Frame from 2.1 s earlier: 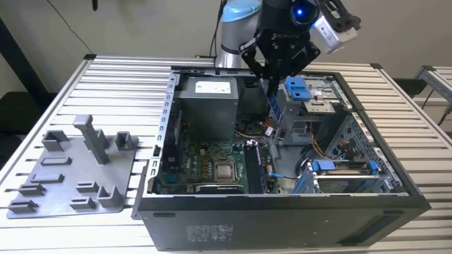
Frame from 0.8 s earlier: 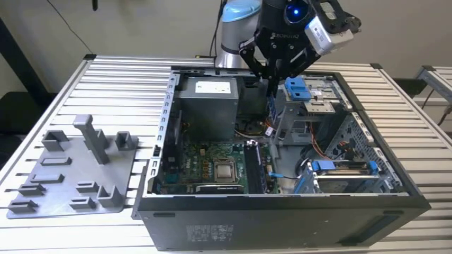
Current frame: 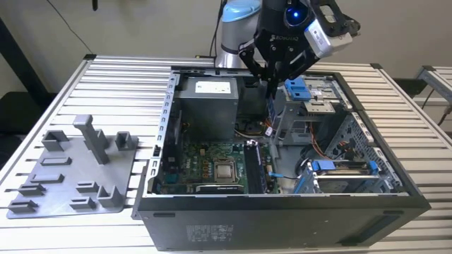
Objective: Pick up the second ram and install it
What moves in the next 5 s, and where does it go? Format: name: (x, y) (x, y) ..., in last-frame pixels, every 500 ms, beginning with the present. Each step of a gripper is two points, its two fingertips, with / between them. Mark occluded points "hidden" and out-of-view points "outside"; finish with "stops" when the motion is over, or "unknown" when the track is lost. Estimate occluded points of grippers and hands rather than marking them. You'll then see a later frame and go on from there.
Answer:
RAM stick: (271, 105) (271, 109) (271, 113) (271, 116) (271, 120) (271, 123) (271, 126) (270, 129) (269, 132) (268, 135) (267, 138)
gripper: (269, 94)/(267, 94) (270, 98)/(267, 98) (270, 103)/(268, 103) (270, 106)/(268, 106) (270, 109)/(268, 109) (271, 112)/(269, 112) (270, 115)/(268, 115) (269, 117)/(267, 117) (268, 120)/(266, 120) stops

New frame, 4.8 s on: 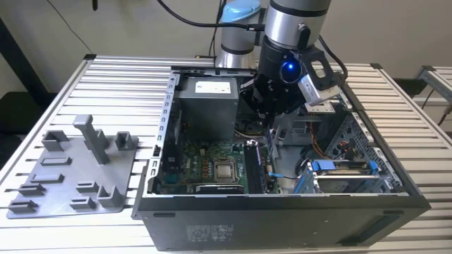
RAM stick: (268, 138) (267, 140) (265, 142) (264, 144) (263, 147) (262, 149) (261, 152) (259, 155) (258, 157) (257, 160) (255, 162)
gripper: (268, 124)/(266, 124) (267, 124)/(265, 124) (265, 126)/(263, 126) (264, 128)/(262, 128) (263, 131)/(261, 131) (262, 133)/(260, 133) (260, 136)/(258, 136) (259, 139)/(257, 139) (258, 141)/(256, 141) (256, 144)/(254, 144) (255, 148)/(253, 148)

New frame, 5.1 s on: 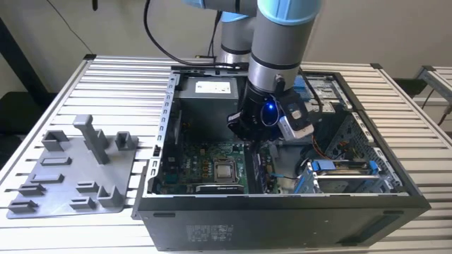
gripper: (255, 148)/(253, 148) (255, 152)/(253, 152) (254, 154)/(253, 154) (254, 157)/(252, 157) stops

